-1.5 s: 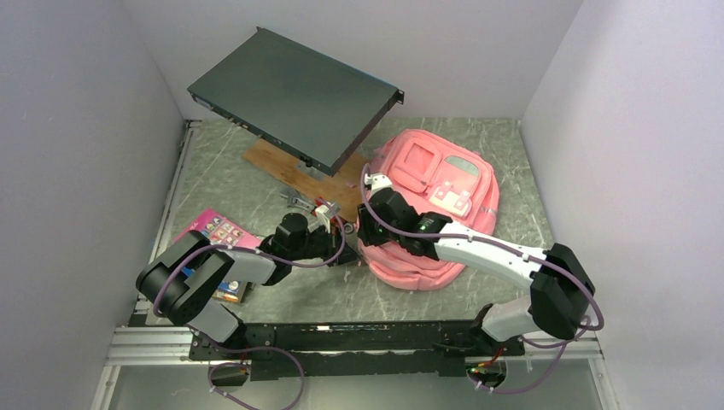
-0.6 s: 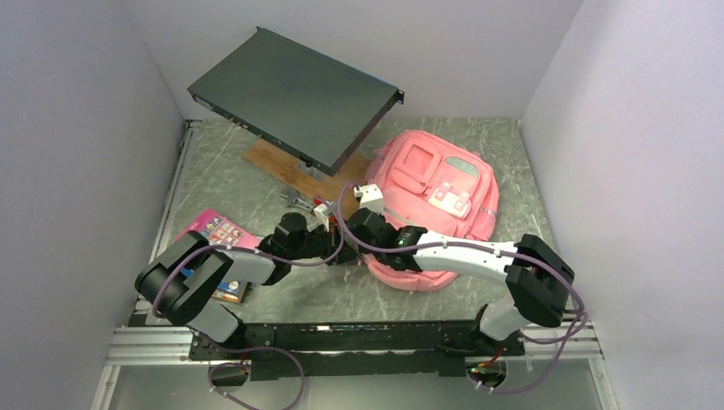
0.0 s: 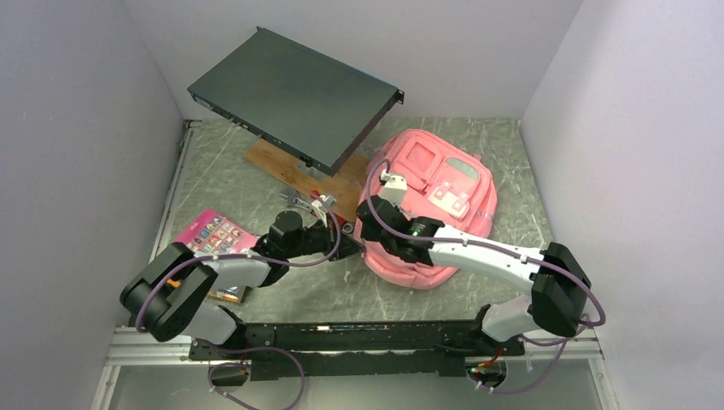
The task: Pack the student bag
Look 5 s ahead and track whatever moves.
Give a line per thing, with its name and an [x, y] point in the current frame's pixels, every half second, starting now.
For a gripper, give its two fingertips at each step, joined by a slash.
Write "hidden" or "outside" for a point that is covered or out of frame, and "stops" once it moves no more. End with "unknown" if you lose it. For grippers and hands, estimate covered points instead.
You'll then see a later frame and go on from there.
pink backpack: [429, 208] [427, 201] [424, 194] [421, 200] [418, 208] stops
robot's left gripper: [364, 249]/[364, 249] [375, 254]/[375, 254] [386, 250]/[386, 250] [371, 267]/[371, 267] [369, 267]/[369, 267] [358, 270]/[372, 277] [331, 243]/[348, 241] [331, 250]/[347, 243] [334, 248]/[351, 241] [342, 243]/[350, 241] [349, 244]/[349, 244]
robot's right gripper: [366, 220]/[367, 221] [370, 207]/[371, 207] [383, 178]/[384, 178] [359, 198]/[382, 194] [349, 243]/[364, 236] [364, 255]/[389, 250] [365, 273]/[382, 273] [356, 270]/[373, 270] [371, 266]/[372, 266] [373, 269]/[374, 269] [392, 278]/[393, 278]

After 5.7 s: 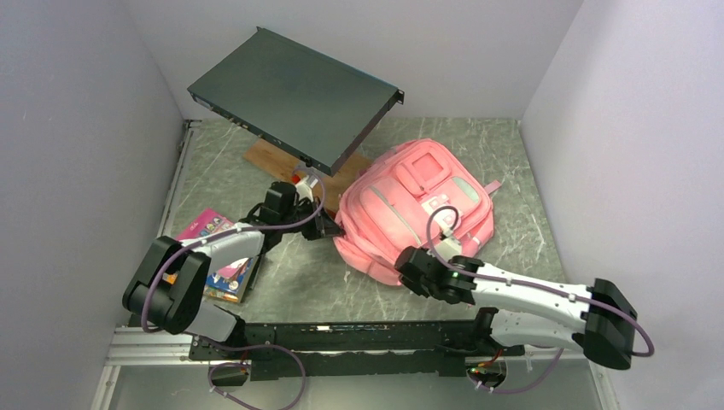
pink backpack: [414, 212] [401, 212] [419, 216] [430, 220] [431, 222] [431, 223] [441, 214] stops
robot's left gripper: [341, 231]/[341, 231] [325, 222]/[325, 222] [349, 236]/[349, 236] [359, 244]/[361, 244] [359, 246]/[361, 245] [356, 252]/[360, 250] [365, 254]/[370, 253] [337, 244]/[350, 246] [244, 223]/[274, 228] [201, 229]/[236, 234] [203, 234]/[237, 242]
robot's right gripper: [406, 277]/[406, 277] [434, 280]/[435, 281] [404, 259]/[431, 259] [376, 256]/[401, 244] [374, 257]/[398, 244] [390, 249]/[393, 248] [415, 226]/[415, 225] [376, 247]/[401, 232] [297, 258]/[321, 249] [277, 251]/[295, 258] [267, 241]/[277, 247]

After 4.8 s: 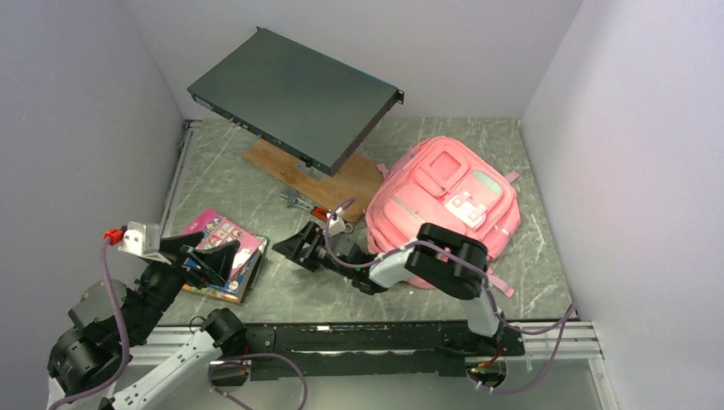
pink and tan book: [221, 241] [221, 241] [220, 241] [226, 243] [272, 245] [317, 246] [324, 237] [335, 240] hidden [299, 240] [305, 249]
robot's left gripper: [203, 232]/[238, 239] [206, 236]/[238, 244] [210, 236]/[242, 245] [213, 237]/[244, 245] [263, 237]/[292, 245] [317, 239]/[343, 259] [321, 235]/[337, 248] [335, 241]/[335, 241] [297, 232]/[297, 232] [298, 243]/[298, 243] [298, 246]/[298, 246]
robot's right gripper: [273, 246]/[286, 255] [254, 234]/[262, 240] [256, 239]/[263, 243] [260, 244]/[260, 245] [309, 238]/[309, 238] [343, 236]/[343, 236] [349, 227]/[350, 227] [348, 220]/[353, 230] [373, 224]/[404, 221] [385, 241]/[405, 227] [387, 251]/[400, 242]

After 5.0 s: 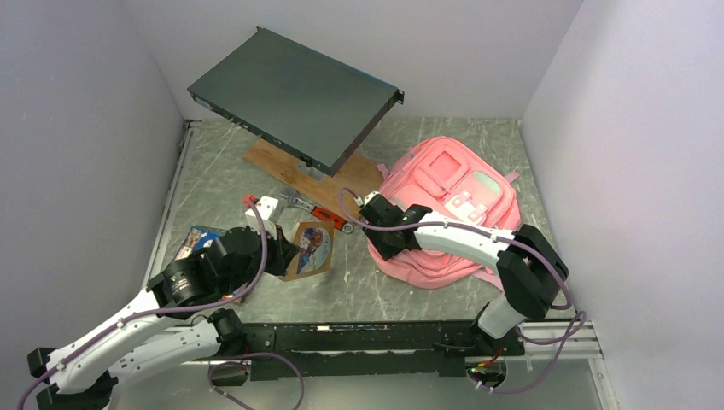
pink backpack: [443, 212] [439, 215] [424, 223] [416, 231] [414, 233] [417, 236] [423, 234] [434, 228] [444, 222] [460, 217] [460, 216]
pink and tan book: [305, 250] [311, 251] [356, 249] [381, 240] [396, 228] [409, 220] hidden hidden hidden hidden hidden
robot's left gripper: [298, 247]/[298, 247] [299, 247]/[299, 247] [332, 246]/[332, 246] [361, 234]/[361, 234] [382, 223]/[382, 223] [403, 216]/[403, 216] [409, 238]/[420, 225] [388, 249]/[406, 239] [354, 246]/[375, 254] [303, 225]/[332, 234] [243, 227]/[274, 235]
robot's right gripper: [387, 251]/[399, 242] [398, 234]/[399, 233] [405, 213]/[406, 212] [407, 207]/[407, 207] [401, 210]/[402, 210] [400, 213]/[401, 213] [412, 211]/[413, 211] [418, 203]/[419, 203] [423, 226]/[424, 226] [389, 231]/[420, 218] [307, 252]/[330, 253]

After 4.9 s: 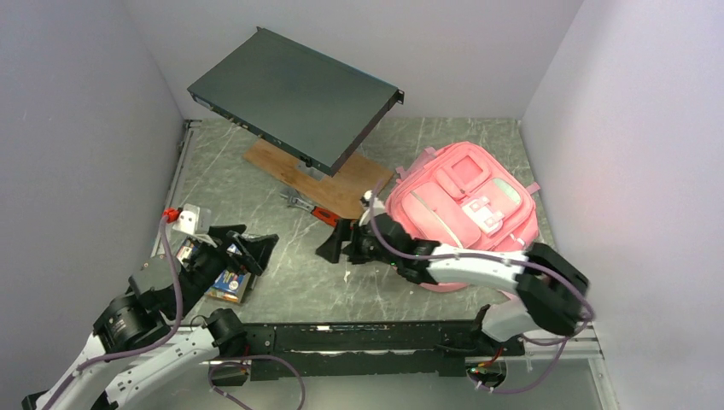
blue Treehouse book: [219, 261] [219, 261] [219, 261] [220, 260] [222, 258] [246, 259] [281, 251] [286, 248] [285, 253] [291, 252] [306, 260]
robot's left gripper: [245, 225]/[277, 233] [225, 234]/[256, 243] [229, 241]/[258, 253] [228, 242]/[257, 255] [230, 242]/[260, 254] [256, 243]/[289, 254] [285, 246]/[313, 270] [287, 238]/[307, 259] [300, 245]/[305, 250] [289, 246]/[295, 250] [295, 261]/[301, 264]
robot's right gripper: [317, 250]/[342, 249] [260, 248]/[276, 258] [247, 245]/[262, 256] [249, 249]/[258, 257] [254, 252]/[257, 254] [283, 243]/[286, 246] [306, 233]/[309, 237] [312, 231]/[315, 235] [326, 223]/[336, 237] [367, 223]/[399, 215] [392, 235]/[409, 226]

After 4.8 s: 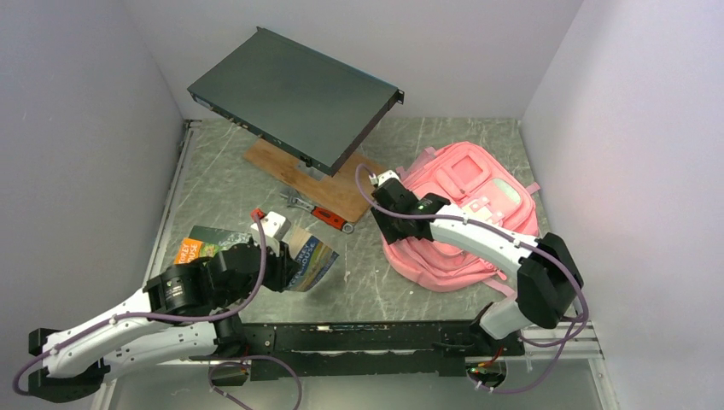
pink backpack: [460, 216] [460, 216] [460, 216] [451, 224] [445, 228] [436, 232] [426, 236] stops
blue Treehouse book: [303, 259] [311, 261] [318, 263] [334, 264] [343, 256] [355, 251] [372, 240] [390, 230] [403, 221] [410, 223] [414, 225]
robot's left gripper: [294, 260]/[300, 263] [297, 259]/[303, 261] [304, 260]/[310, 262] [317, 260]/[321, 260] [325, 256]/[329, 255] [336, 245]/[338, 243] [356, 232]/[357, 228] [378, 228]/[379, 225] [395, 222]/[397, 219] [404, 235]/[414, 224] [403, 240]/[410, 234]
robot's right gripper: [391, 234]/[409, 225] [392, 239]/[411, 229] [404, 235]/[405, 235] [407, 224]/[407, 223] [416, 216]/[416, 215] [408, 209]/[409, 209] [399, 205]/[400, 205] [395, 203]/[395, 203] [400, 206]/[401, 206] [402, 200]/[403, 200] [405, 197]/[406, 197]

